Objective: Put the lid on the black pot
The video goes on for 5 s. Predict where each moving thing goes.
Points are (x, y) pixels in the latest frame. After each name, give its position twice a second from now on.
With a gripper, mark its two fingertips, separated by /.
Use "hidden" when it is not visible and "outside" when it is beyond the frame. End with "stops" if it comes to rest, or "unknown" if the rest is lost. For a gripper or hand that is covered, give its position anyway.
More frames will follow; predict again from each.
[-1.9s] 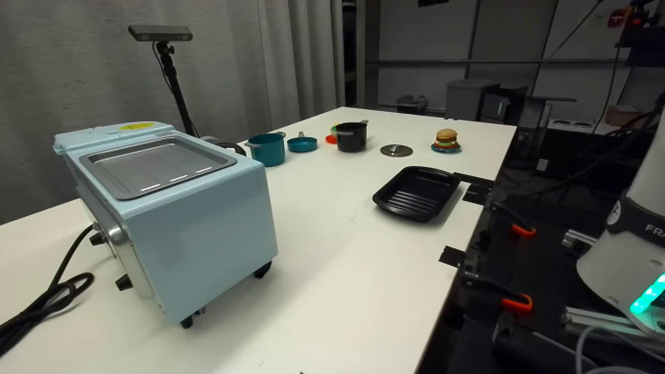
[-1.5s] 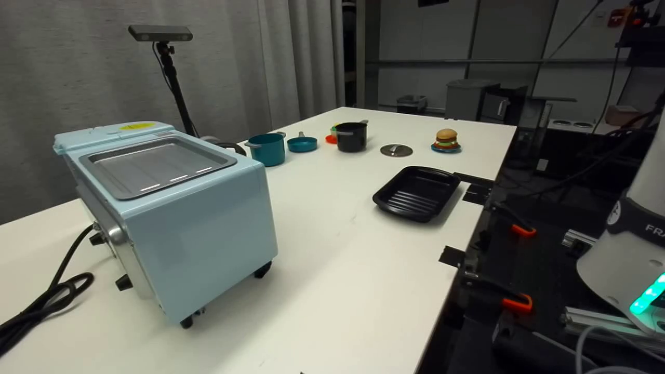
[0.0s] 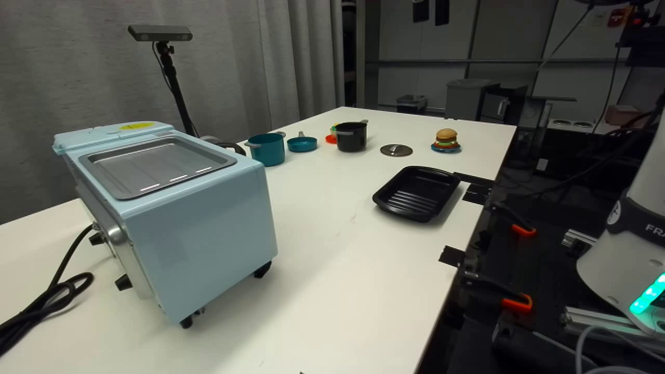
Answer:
gripper: (442, 25)/(423, 23) (443, 57)/(417, 54) (432, 76)/(398, 78) (431, 84)/(395, 92) (453, 88)/(418, 97) (449, 88)/(414, 98) (428, 88)/(395, 92) (403, 95)/(373, 95) (401, 112)/(375, 111) stops

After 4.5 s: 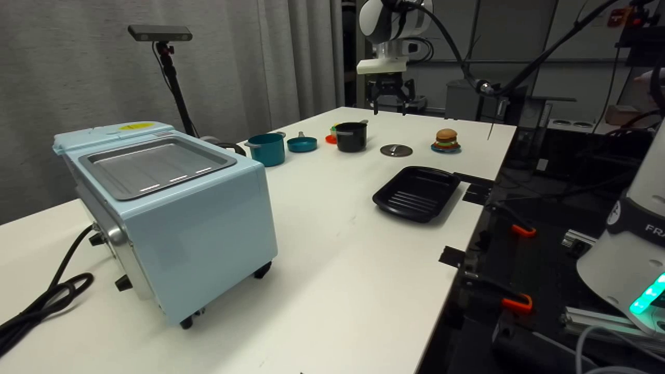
gripper: (403, 114)/(377, 113) (405, 114)/(379, 114) (407, 114)/(381, 113) (403, 115)/(379, 112) (411, 135)/(389, 132) (415, 137)/(393, 135) (419, 140)/(395, 140) (413, 142)/(388, 143) (406, 142)/(382, 140) stops

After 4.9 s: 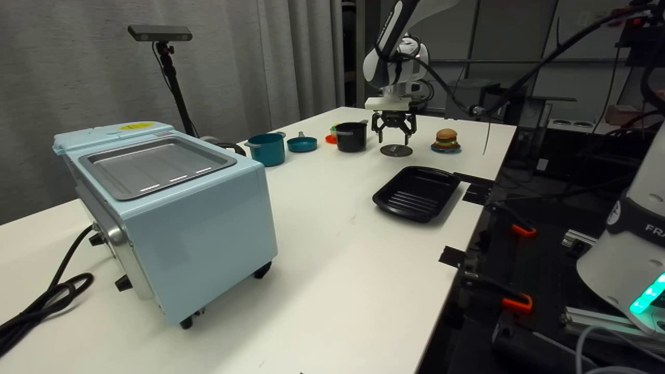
translucent grey pot lid: (396, 151) (395, 150) (394, 150) (393, 150) (394, 148) (392, 133) (380, 120) (367, 117) (356, 119) (349, 120) (347, 123)
gripper: (406, 144)/(382, 142) (406, 146)/(382, 144) (402, 148)/(385, 147) (394, 147)/(390, 146) (396, 145)/(392, 144) (394, 130)/(390, 130) (384, 114)/(380, 114) (368, 114)/(363, 113) (358, 116)/(353, 116) (352, 118)/(347, 117) (348, 120)/(344, 119)

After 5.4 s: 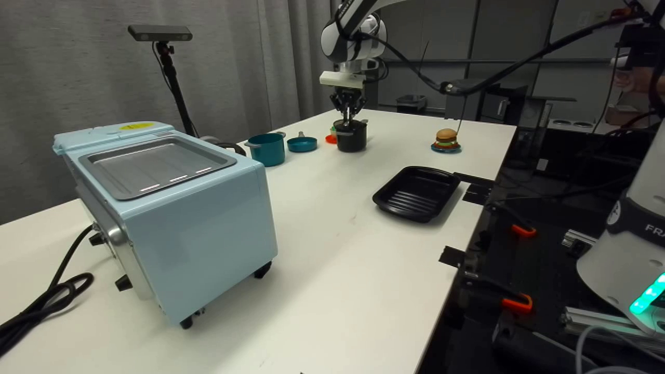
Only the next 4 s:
gripper: (350, 122)/(347, 122) (353, 122)/(346, 120) (357, 122)/(343, 119) (364, 120)/(342, 117) (369, 120)/(347, 118) (371, 113)/(349, 111) (381, 99)/(358, 97) (390, 87)/(366, 86) (399, 77)/(375, 77)

